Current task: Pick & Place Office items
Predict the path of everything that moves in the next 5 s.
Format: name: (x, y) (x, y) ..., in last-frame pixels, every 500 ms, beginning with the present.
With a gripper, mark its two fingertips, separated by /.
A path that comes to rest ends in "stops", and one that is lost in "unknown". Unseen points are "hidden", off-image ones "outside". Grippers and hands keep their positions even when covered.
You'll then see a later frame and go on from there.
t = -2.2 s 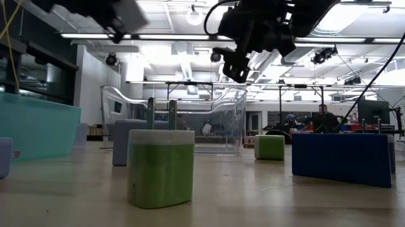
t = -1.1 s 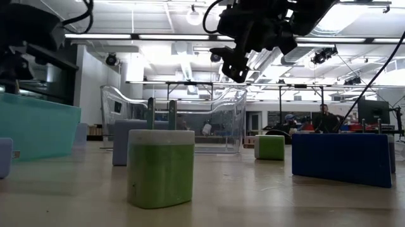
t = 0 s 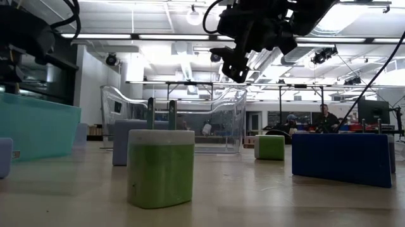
robot's left gripper: outside (10, 102)/outside (79, 80)/(71, 74) (88, 81)/(82, 76) stops
robot's right gripper: (220, 19)/(211, 50) (215, 24)/(208, 53) (225, 45)/(224, 68) (278, 86)/(288, 93) (295, 104)/(312, 108) (304, 128)/(325, 129) (311, 141)/(332, 140) (311, 140)/(326, 140) (311, 140)/(325, 139) (308, 139)/(322, 139) (312, 146)/(324, 145)

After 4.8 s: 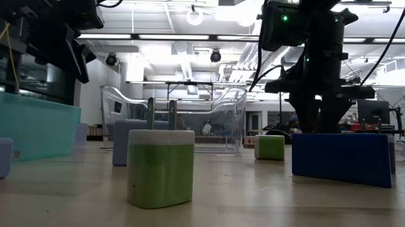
red power bank: hidden hidden hidden (292, 118) (258, 76) (222, 53) (203, 42) (199, 33) (199, 29) stops
robot's left gripper: (86, 82)/(79, 77) (86, 82)/(79, 77) (86, 82)/(79, 77) (104, 67)/(97, 62) (106, 56)/(97, 47) (135, 41)/(129, 29) (174, 46)/(169, 36) (185, 34)/(182, 25) (194, 28)/(191, 19) stops
robot's right gripper: (309, 142)/(323, 141) (313, 146)/(321, 145) (314, 145)/(319, 144) (293, 125)/(296, 124) (261, 74)/(263, 77) (220, 52)/(221, 57) (201, 41)/(201, 45) (197, 33)/(198, 37) stops

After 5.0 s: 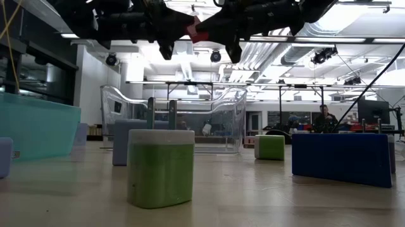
red power bank: (198, 30) (196, 29) (186, 30) (121, 35) (44, 36) (15, 69) hidden hidden hidden hidden hidden
robot's left gripper: (195, 25)/(193, 19) (194, 22)/(192, 18) (188, 25)/(186, 20) (131, 31)/(128, 25) (54, 28)/(49, 20) (20, 67)/(14, 61) (16, 107)/(10, 105) (9, 124)/(2, 124) (10, 125)/(1, 124) (50, 93)/(44, 91) (97, 65)/(92, 62)
robot's right gripper: (196, 31)/(196, 35) (196, 29)/(197, 42) (201, 29)/(201, 48) (213, 48)/(214, 66) (212, 51)/(213, 68) stops

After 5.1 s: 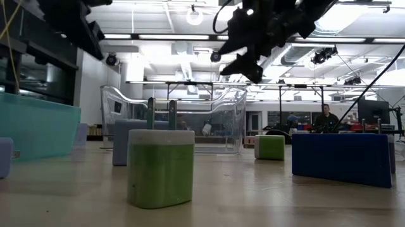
robot's left gripper: (103, 59)/(99, 55) (116, 59)/(115, 56) (122, 53)/(121, 48) (129, 46)/(129, 40) (129, 46)/(129, 40) (129, 45)/(128, 39) (129, 45)/(128, 39) (128, 45)/(128, 39) stops
robot's right gripper: (219, 55)/(220, 73) (231, 59)/(230, 77) (233, 60)/(228, 75) (253, 57)/(244, 72) (271, 41)/(253, 59) (261, 25)/(245, 47) (244, 7)/(229, 29) (216, 28)/(201, 50) (237, 18)/(214, 46) (246, 30)/(227, 62) (238, 67)/(236, 93)

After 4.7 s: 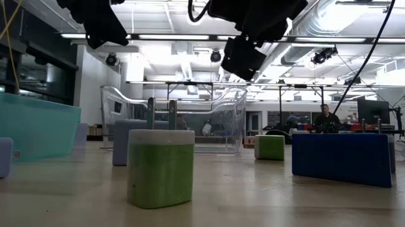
blue power bank: (342, 159) (342, 159) (342, 159) (342, 159) (342, 159) (342, 159) (342, 159) (352, 159) (367, 160) stops
robot's right gripper: (245, 36)/(231, 69) (250, 84)/(252, 108) (270, 94)/(279, 116) (273, 98)/(282, 119) (283, 112)/(292, 128) (292, 121)/(300, 134) (298, 115)/(304, 132) (291, 135)/(297, 148) (290, 137)/(296, 151) (277, 141)/(283, 151) (287, 119)/(294, 139)

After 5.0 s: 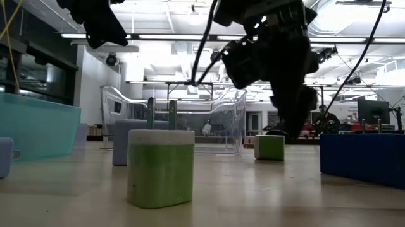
blue power bank: (367, 160) (367, 160) (367, 160) (367, 160) (368, 160) (368, 160) (368, 160) (369, 158) (365, 156) (361, 154) (331, 127)
robot's right gripper: (287, 119)/(294, 139) (313, 122)/(322, 140) (315, 125)/(322, 144) (322, 139)/(330, 154) (330, 146)/(339, 160) (337, 146)/(345, 160) (336, 146)/(344, 160) (337, 149)/(341, 157) (330, 150)/(332, 155) (323, 147)/(324, 151) (304, 132)/(306, 137)

